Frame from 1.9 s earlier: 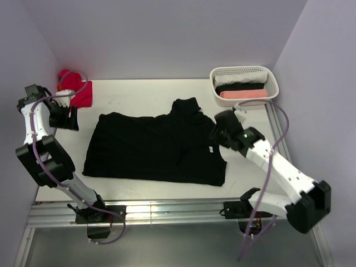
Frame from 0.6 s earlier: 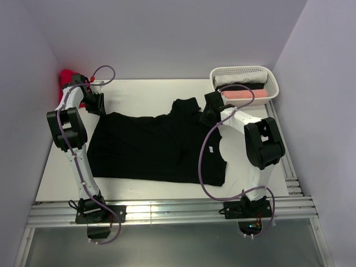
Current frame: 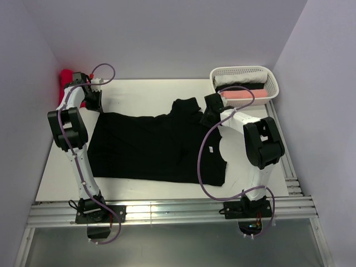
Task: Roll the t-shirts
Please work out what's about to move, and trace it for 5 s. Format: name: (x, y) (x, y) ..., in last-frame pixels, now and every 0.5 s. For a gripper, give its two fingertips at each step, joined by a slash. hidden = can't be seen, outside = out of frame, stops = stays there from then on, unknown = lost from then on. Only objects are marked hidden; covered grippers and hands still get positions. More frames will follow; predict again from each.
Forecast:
robot's left gripper: (103, 112)/(103, 112) (101, 112)/(105, 112) (96, 106)/(103, 107) (97, 109)/(103, 109) (96, 110)/(103, 110) (95, 111)/(102, 111) (96, 112)/(103, 112) (97, 113)/(104, 113) stops
robot's right gripper: (202, 124)/(207, 126) (203, 126)/(209, 128) (195, 97)/(203, 100) (192, 99)/(200, 102) (195, 102)/(195, 102) (198, 87)/(198, 87) (192, 93)/(198, 94) (188, 98)/(195, 99) (190, 103)/(194, 104) (195, 104)/(195, 104) (190, 96)/(198, 97)

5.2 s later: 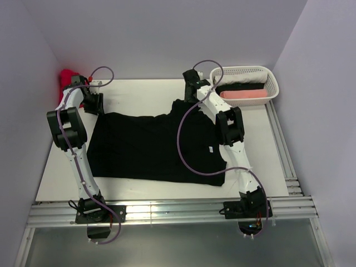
robot's left gripper: (98, 114)/(104, 114) (99, 114)/(105, 114) (99, 115)/(106, 115) (97, 114)/(105, 114) (97, 108)/(104, 108) (99, 114)/(105, 113) (103, 113)/(104, 113) (104, 111)/(104, 111) (102, 111)/(102, 111) (101, 114)/(101, 114) (101, 124)/(101, 124)
robot's right gripper: (189, 102)/(197, 103) (193, 105)/(193, 105) (199, 101)/(199, 101) (199, 83)/(199, 83) (197, 87)/(197, 87) (197, 87)/(197, 87) (197, 89)/(197, 89) (200, 94)/(200, 94) (205, 88)/(205, 88) (206, 107)/(206, 107) (209, 125)/(209, 125)

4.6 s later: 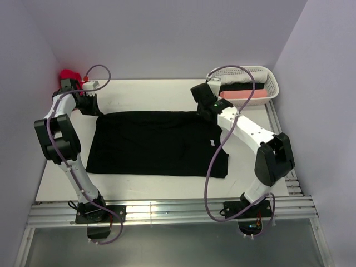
black t-shirt: (158, 144) (158, 148) (159, 151) stops
robot's left gripper: (101, 115)/(101, 115) (101, 125)/(101, 125) (98, 129)/(98, 129) (95, 131)/(100, 132) (90, 125)/(97, 125) (98, 127)/(102, 126) (98, 135)/(98, 135) (97, 141)/(97, 141) (94, 144)/(94, 144) (93, 144)/(93, 144) (89, 140)/(93, 141)
robot's right gripper: (206, 109)/(206, 109) (209, 127)/(209, 127) (215, 141)/(215, 141) (213, 144)/(213, 144) (211, 146)/(211, 146) (211, 146)/(211, 146) (211, 146)/(211, 146) (211, 147)/(211, 147) (209, 147)/(213, 148) (207, 137)/(215, 141) (207, 142)/(215, 144)

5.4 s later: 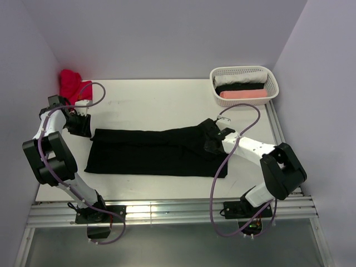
robot's left gripper: (87, 135)/(91, 136) (86, 133)/(90, 134) (85, 133)/(90, 134) (85, 133)/(90, 134) (86, 133)/(90, 134) (86, 134)/(91, 135) (86, 134)/(91, 135) (87, 136)/(92, 137) (87, 136)/(92, 137) (89, 134)/(94, 134) (92, 124)/(98, 124)
robot's right gripper: (211, 148)/(213, 149) (210, 150)/(210, 150) (198, 141)/(204, 143) (189, 134)/(195, 136) (190, 138)/(190, 138) (188, 137)/(188, 137) (184, 152)/(184, 152) (179, 153)/(187, 154) (182, 152)/(187, 153) (182, 154)/(189, 157) (182, 145)/(189, 147)

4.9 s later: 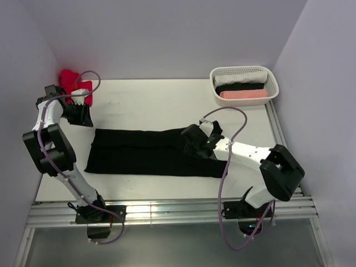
black t-shirt: (159, 152) (159, 152) (159, 152) (159, 152) (159, 152) (167, 151) (174, 151) (185, 150) (188, 150) stops
robot's left gripper: (88, 125)/(93, 125) (105, 130)/(110, 131) (105, 133)/(110, 133) (104, 130)/(110, 130) (100, 122)/(107, 123) (102, 124)/(108, 125) (102, 123)/(108, 125) (102, 125)/(108, 126) (112, 131)/(118, 131) (121, 139)/(123, 140) (132, 149)/(133, 150)
robot's right gripper: (186, 150)/(193, 152) (177, 148)/(183, 149) (174, 150)/(182, 152) (190, 142)/(201, 145) (211, 150)/(225, 157) (211, 154)/(224, 158) (218, 154)/(218, 154) (245, 152)/(248, 154) (218, 143)/(226, 147) (172, 141)/(174, 142) (168, 148)/(170, 149)

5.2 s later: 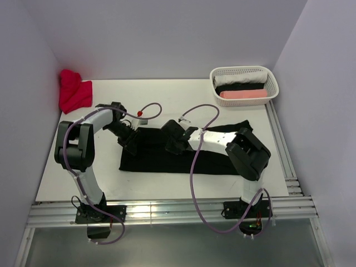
robot's left gripper: (135, 153)/(136, 154) (125, 145)/(128, 146) (122, 138)/(125, 139) (127, 141)/(130, 143) (126, 148)/(129, 149) (115, 120)/(122, 122) (124, 133)/(129, 133) (124, 136)/(130, 136) (128, 137)/(131, 137) (126, 139)/(126, 139) (119, 137)/(119, 137)
robot's right gripper: (169, 150)/(170, 151) (170, 153)/(172, 153) (170, 153)/(172, 153) (168, 152)/(170, 153) (162, 147)/(164, 147) (150, 149)/(152, 150) (124, 158)/(130, 159) (117, 165)/(127, 165) (122, 167)/(126, 167) (122, 170)/(122, 170) (120, 174)/(120, 174)

